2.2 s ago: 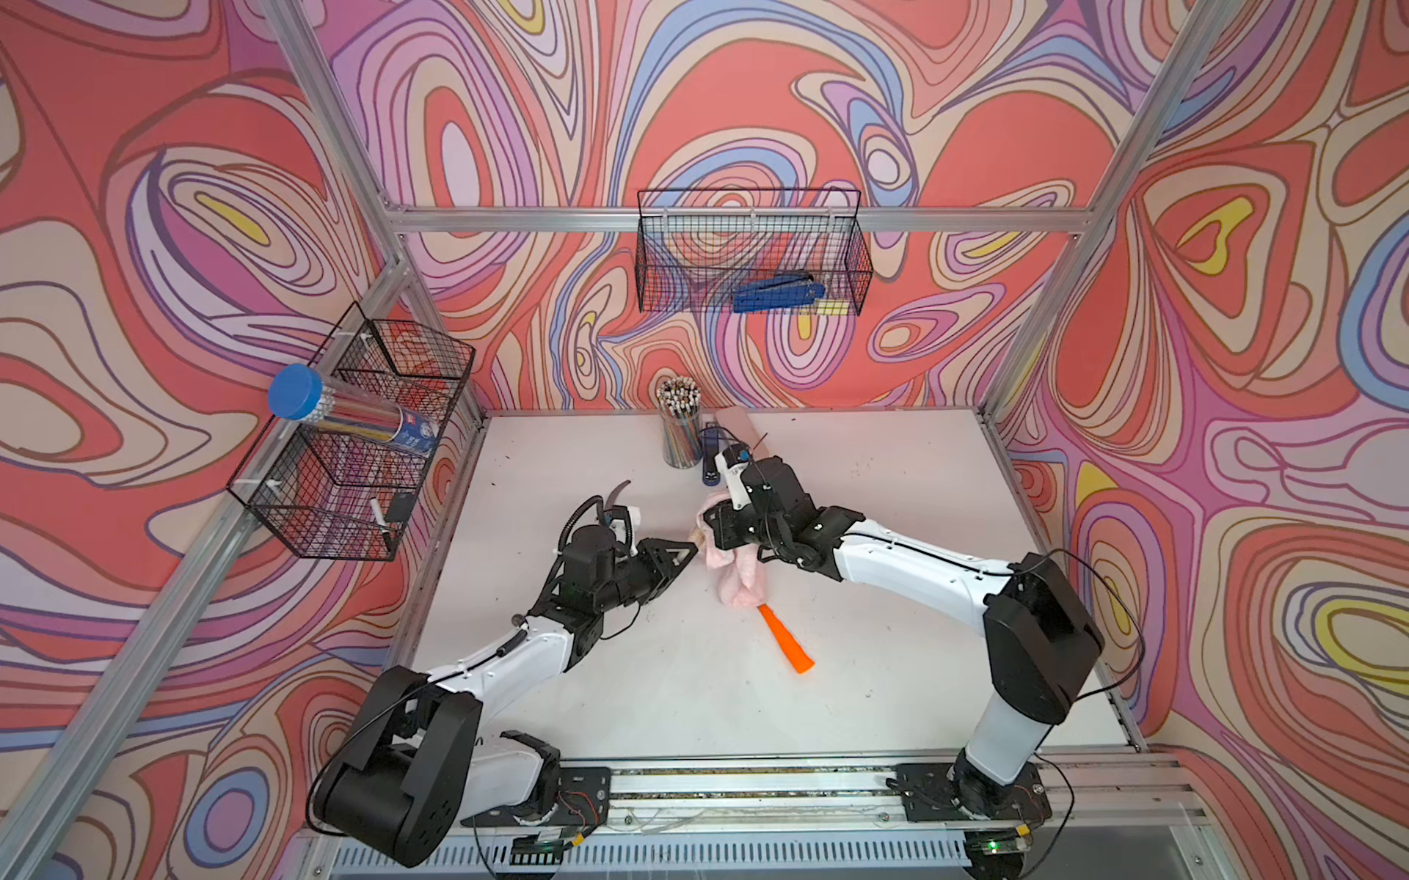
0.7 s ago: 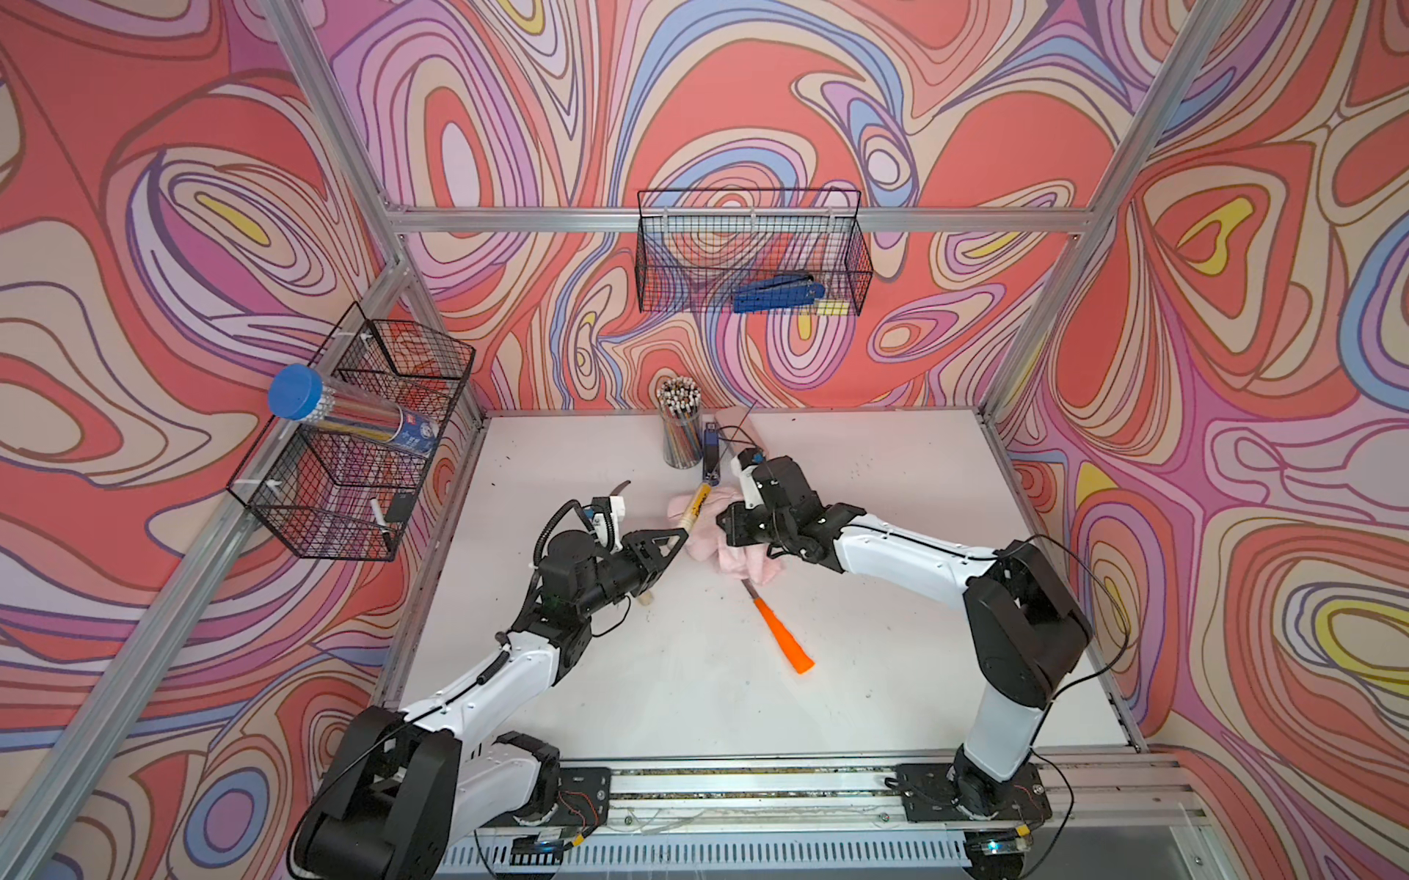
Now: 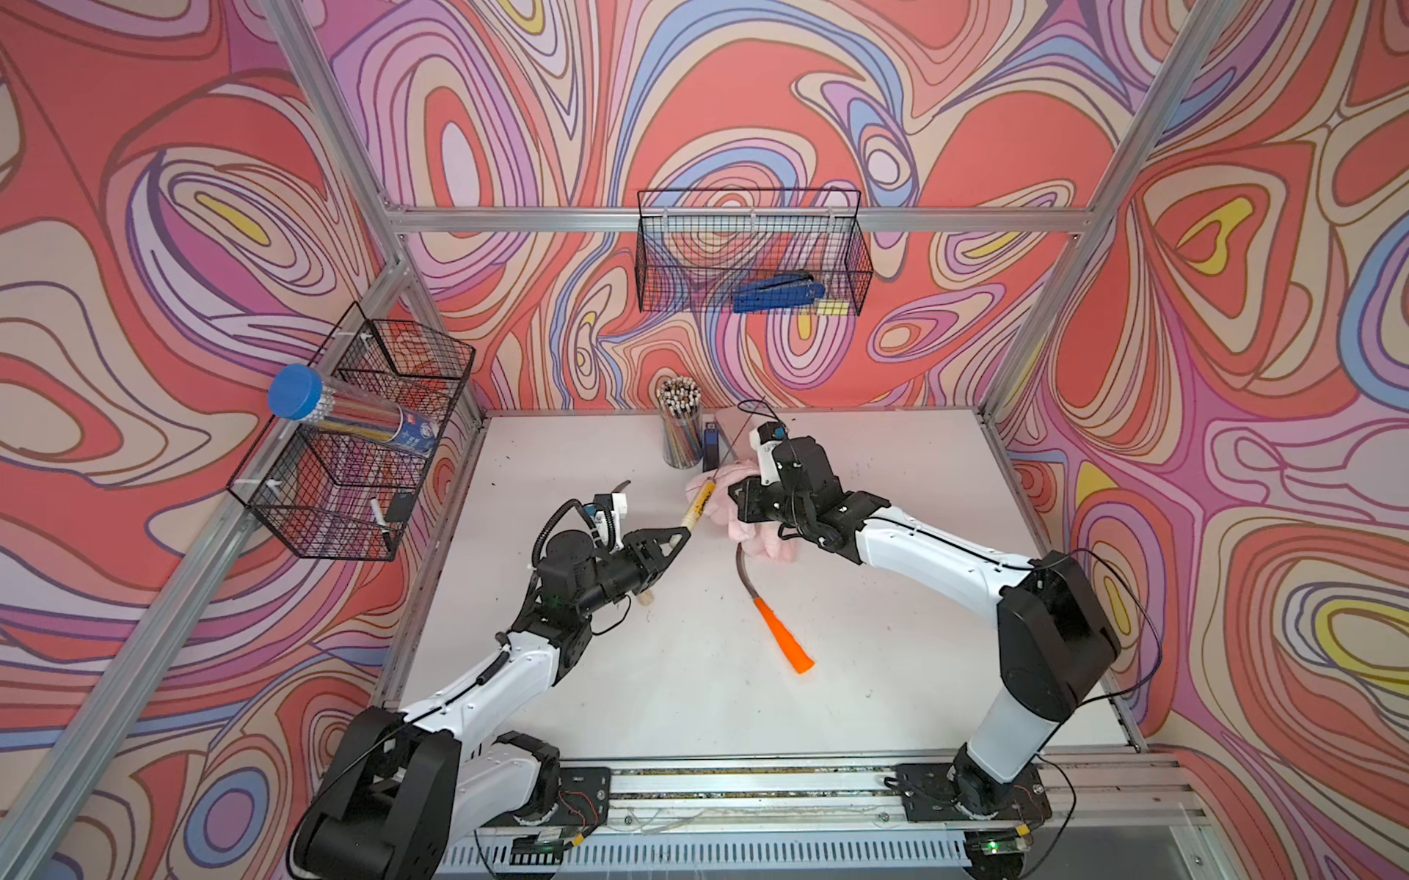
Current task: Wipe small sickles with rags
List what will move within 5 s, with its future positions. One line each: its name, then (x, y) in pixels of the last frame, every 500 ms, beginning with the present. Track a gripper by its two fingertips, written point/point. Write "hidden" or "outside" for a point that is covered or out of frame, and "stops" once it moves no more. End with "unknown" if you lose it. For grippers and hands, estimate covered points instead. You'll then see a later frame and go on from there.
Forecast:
pink rag: (744, 513) (737, 510) (756, 494) (777, 466) (773, 476) (755, 504) (746, 502) (757, 474) (740, 495) (733, 500) (753, 482)
robot's right gripper: (730, 490)/(734, 490) (723, 492)/(726, 492) (748, 468)/(752, 468) (769, 430)/(773, 430) (766, 439)/(769, 439) (732, 486)/(735, 486) (725, 483)/(729, 482) (749, 430)/(753, 430) (736, 464)/(740, 464) (713, 482)/(716, 482) (744, 452)/(748, 452)

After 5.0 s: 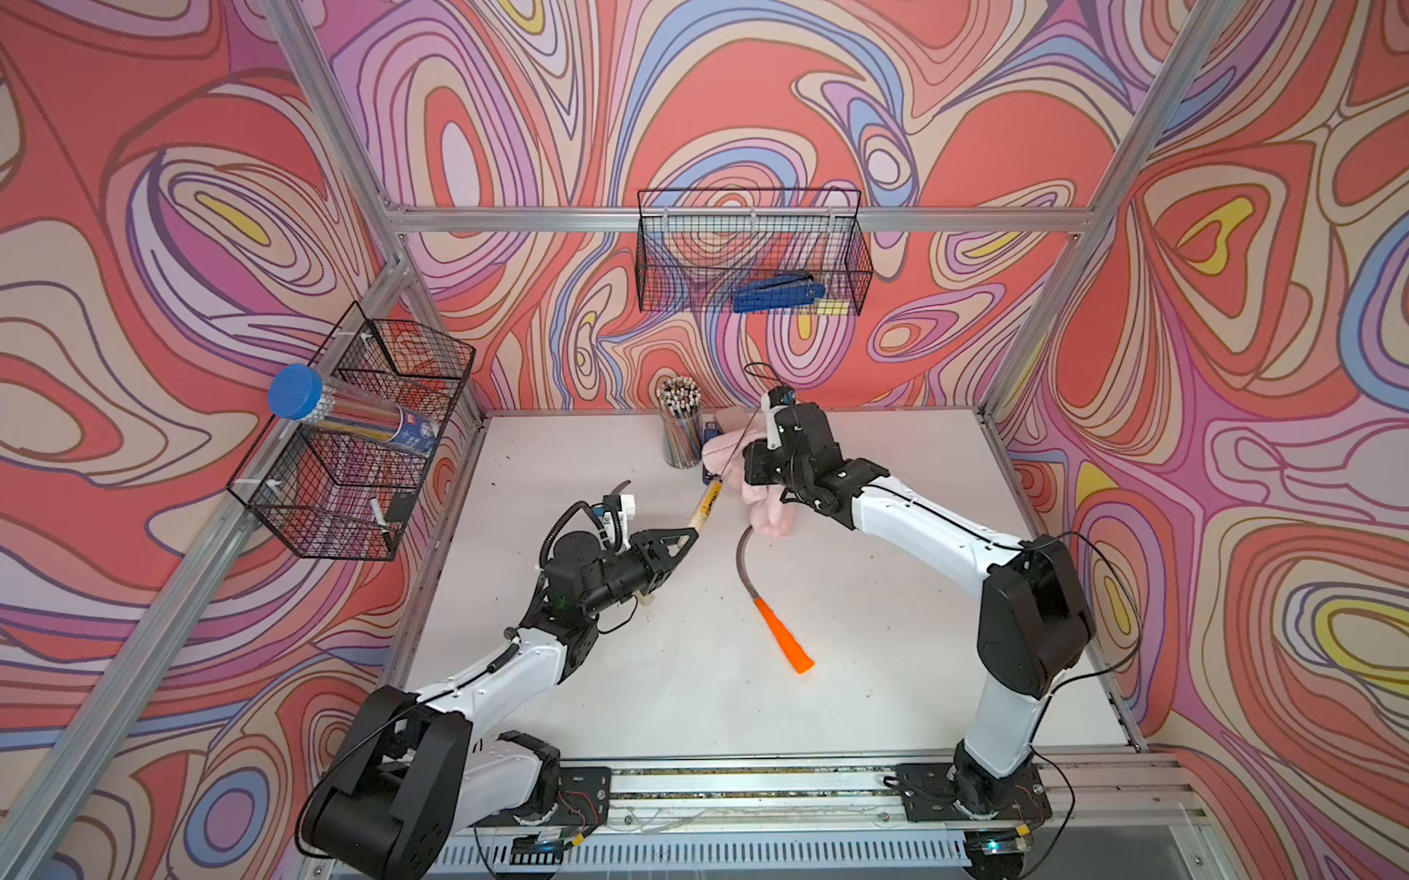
pink rag: (753, 482) (770, 450) (771, 471) (750, 499) (733, 508) (771, 440) (768, 427) (756, 462) (732, 483) (731, 480) (743, 469)
robot's right gripper: (744, 452)/(748, 451) (765, 412)/(769, 411) (760, 446)/(764, 446) (721, 479)/(724, 479) (719, 478)/(723, 477) (751, 411)/(755, 411) (757, 398)/(761, 398) (748, 437)/(752, 437) (710, 464)/(714, 464) (698, 471)/(702, 470) (736, 426)/(740, 427)

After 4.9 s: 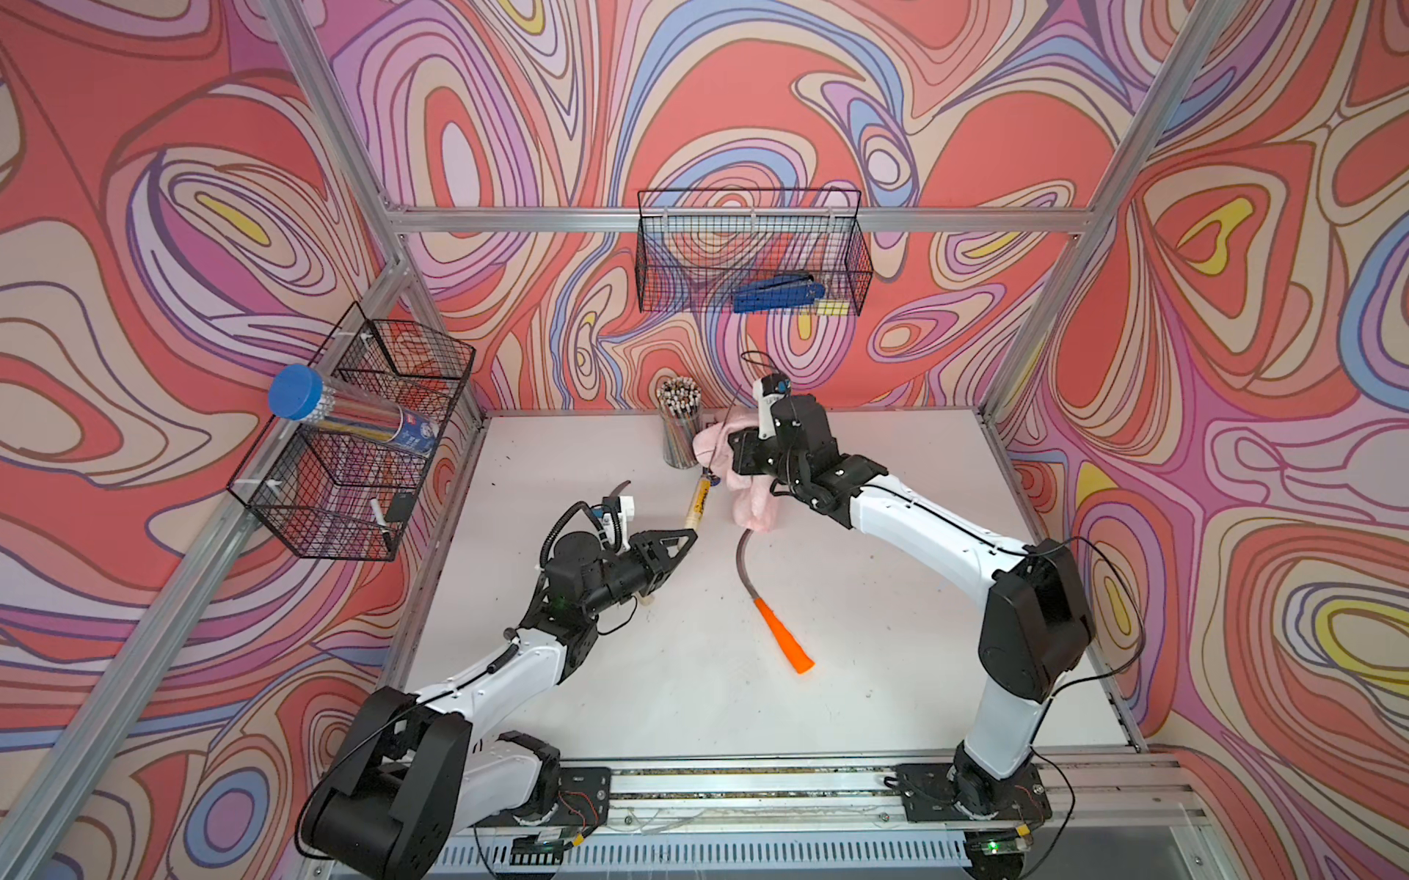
pink rag: (740, 473) (765, 440) (777, 420) (754, 436) (744, 438) (743, 432) (727, 449) (699, 479) (715, 506) (812, 477) (879, 514)
wooden-handled sickle: (707, 480) (707, 480) (705, 481) (698, 485) (697, 485) (698, 484) (695, 484) (683, 484) (687, 484) (667, 491) (659, 539)
robot's left gripper: (693, 542)/(696, 536) (693, 542)/(696, 537) (693, 542)/(696, 537) (690, 550)/(692, 545) (684, 546)/(686, 541) (689, 547)/(690, 541) (689, 546)/(691, 541) (687, 547)/(688, 541) (687, 549)/(689, 544) (666, 553)/(673, 547) (656, 595)/(667, 591)
robot's right gripper: (730, 437)/(734, 438) (761, 372)/(765, 372) (755, 388)/(759, 388) (742, 409)/(745, 410) (741, 400)/(743, 401) (733, 400)/(735, 401) (711, 425)/(714, 426) (679, 467)/(681, 468) (691, 485)/(694, 485) (802, 448)/(805, 449) (878, 486)/(882, 488)

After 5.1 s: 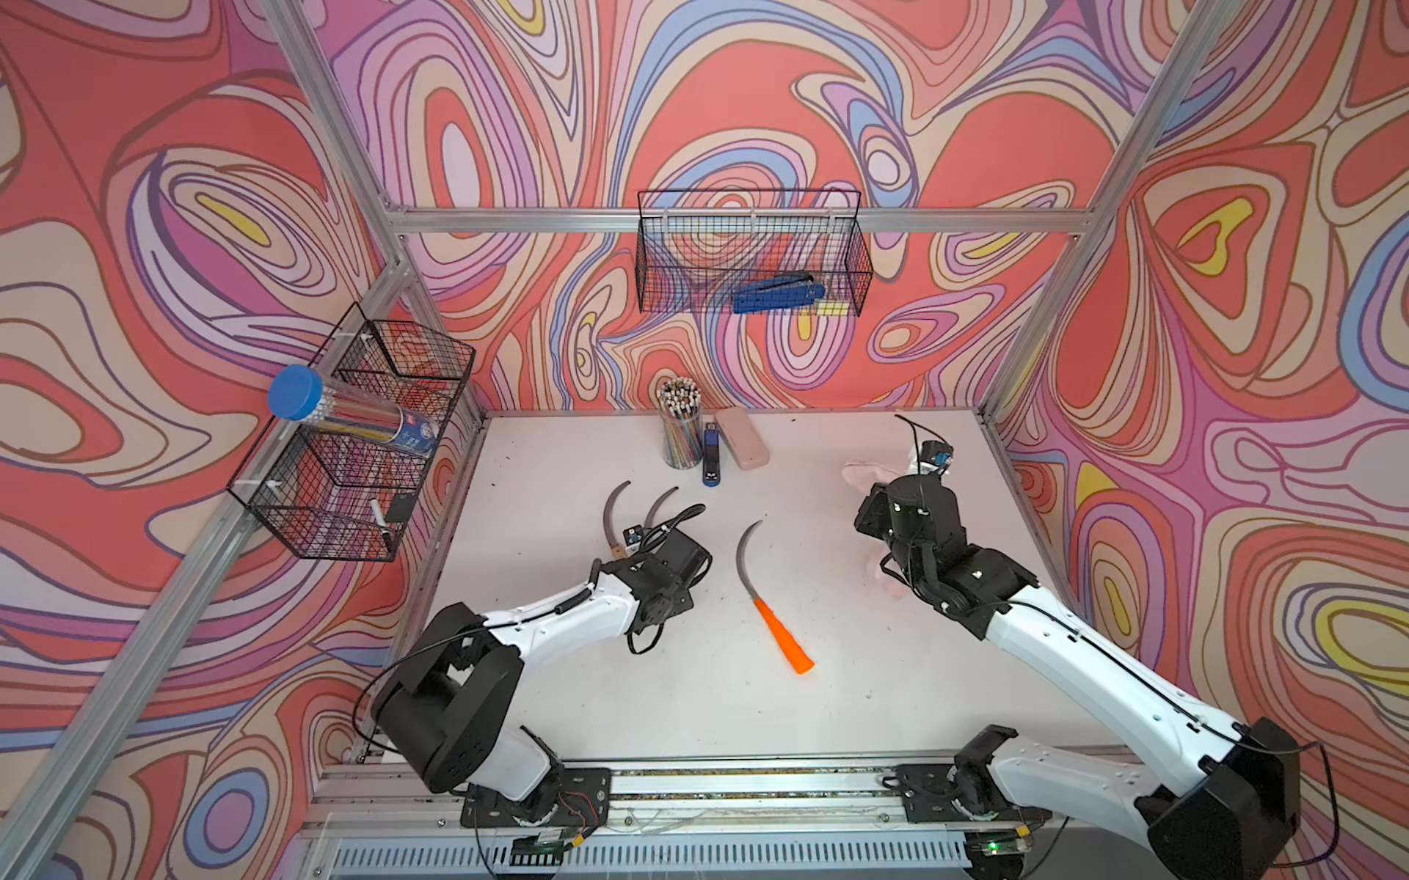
pink rag: (887, 519) (886, 523) (886, 526) (892, 526) (910, 524) (919, 527) (915, 531) (912, 533) stops
robot's left gripper: (655, 598)/(666, 594) (662, 600)/(673, 597) (662, 605)/(683, 598) (666, 587)/(716, 579) (752, 620)/(807, 626) (751, 656)/(809, 662) (755, 655)/(810, 659) (734, 662)/(783, 665) (714, 655)/(759, 655) (728, 659)/(765, 660) (734, 662)/(765, 663)
robot's right gripper: (876, 487)/(880, 488) (874, 489)/(878, 490) (874, 489)/(878, 491) (875, 489)/(879, 491) (917, 481)/(921, 484) (921, 486)/(925, 488) (914, 488)/(918, 490) (908, 489)/(912, 491) stops

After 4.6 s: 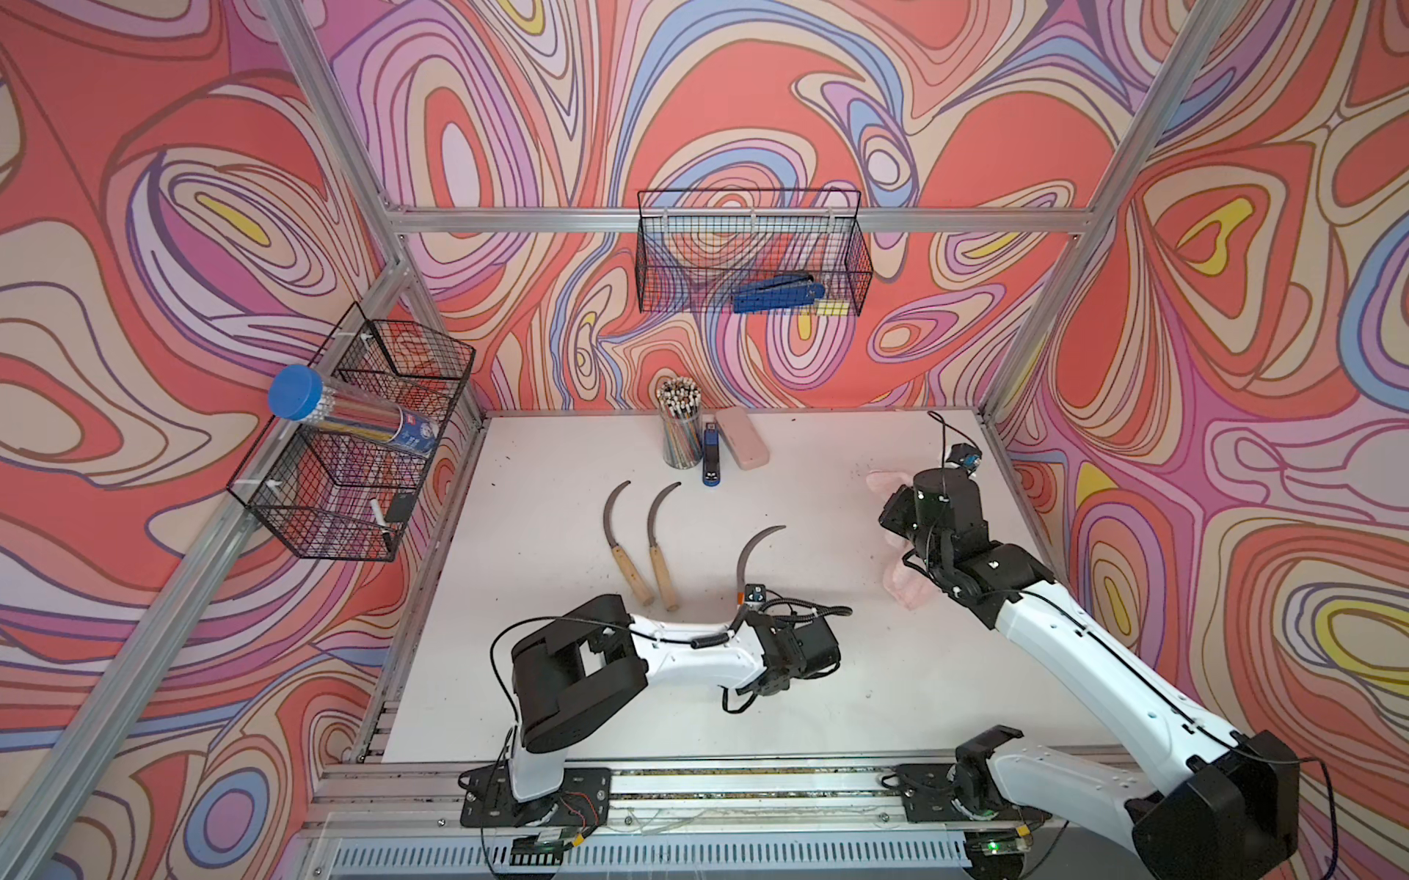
pink rag: (905, 537) (905, 537) (905, 537) (905, 537) (903, 537) (900, 537) (889, 532) (867, 517) (819, 512) (761, 516) (735, 521)
orange-handled sickle: (751, 605) (750, 606) (749, 607) (748, 607) (748, 607) (748, 606) (745, 593) (760, 540) (771, 507) (765, 500) (751, 493)
robot's left gripper: (730, 660)/(766, 661) (735, 665)/(765, 666) (734, 666)/(763, 666) (734, 661)/(759, 661) (735, 656)/(755, 656) (736, 652)/(751, 652) (731, 649)/(747, 650) (733, 582)/(750, 585) (720, 554)/(736, 561) (717, 551)/(733, 559) (693, 545)/(709, 552)
robot's right gripper: (901, 492)/(905, 494) (901, 492)/(905, 494) (900, 492)/(905, 494) (900, 493)/(904, 495) (899, 493)/(903, 495) (897, 494)/(901, 496) (891, 493)/(895, 495) (858, 482)/(862, 484) (815, 475)/(818, 476) (726, 508)/(729, 507) (696, 537)/(699, 536)

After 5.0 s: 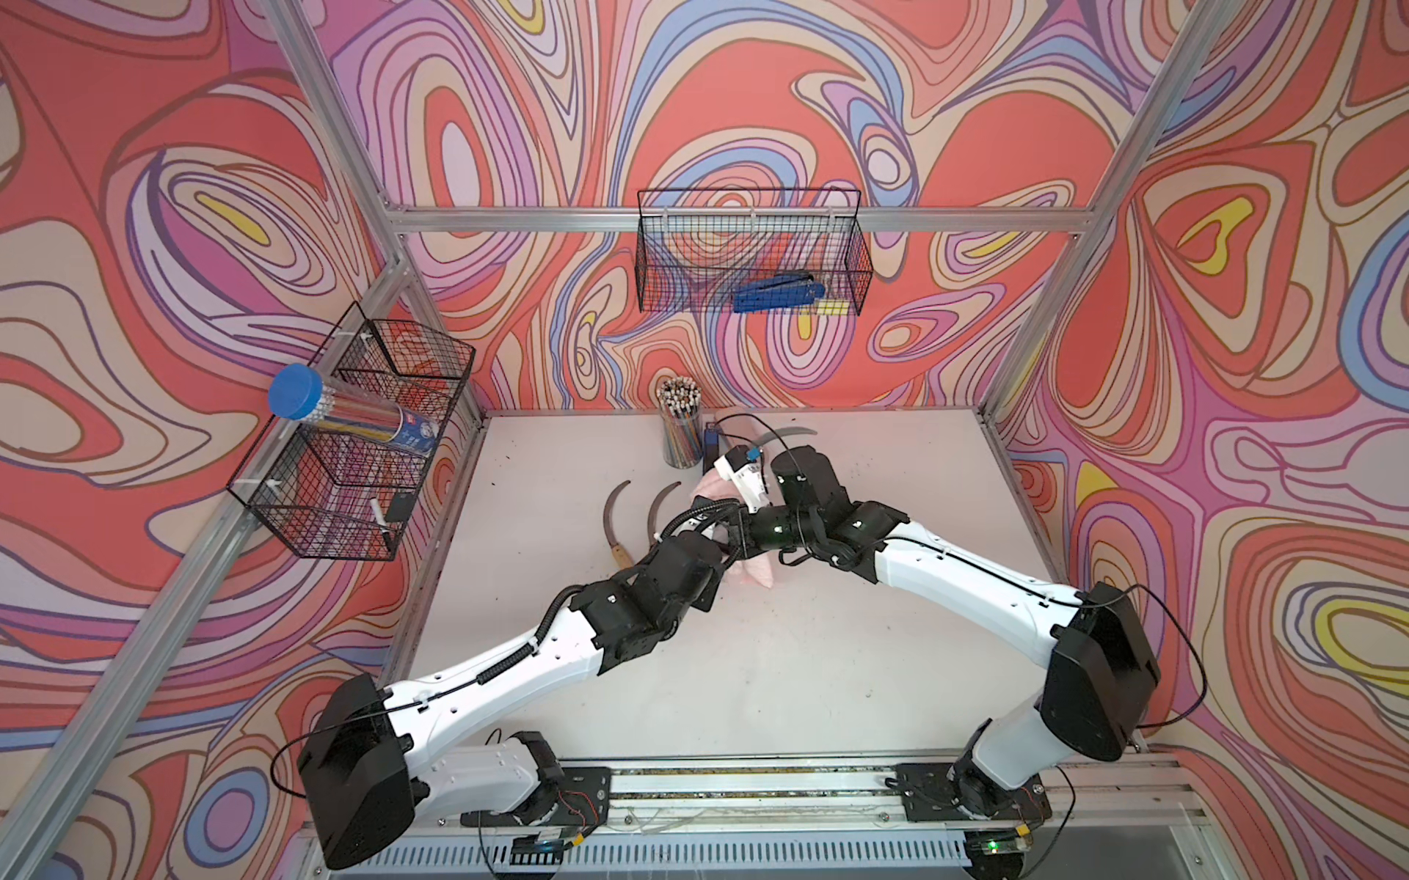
pink rag: (735, 521) (767, 502) (799, 483) (742, 506) (707, 530) (706, 541) (710, 548) (718, 550) (709, 559) stops
orange-handled sickle: (751, 493) (738, 527) (725, 561) (719, 568) (718, 573) hidden hidden hidden hidden hidden hidden
robot's left gripper: (693, 545)/(709, 552) (669, 565)/(685, 568) (687, 597)/(702, 601) (700, 606)/(715, 610) (694, 622)/(709, 627) (699, 604)/(714, 608) stops
robot's right gripper: (696, 537)/(699, 536) (740, 533)/(744, 533) (800, 452)/(804, 453) (710, 498)/(713, 499) (697, 536)/(699, 537) (711, 562)/(714, 563) (695, 583)/(697, 584) (740, 561)/(743, 562) (704, 583)/(707, 583) (730, 560)/(733, 561) (704, 578)/(707, 578)

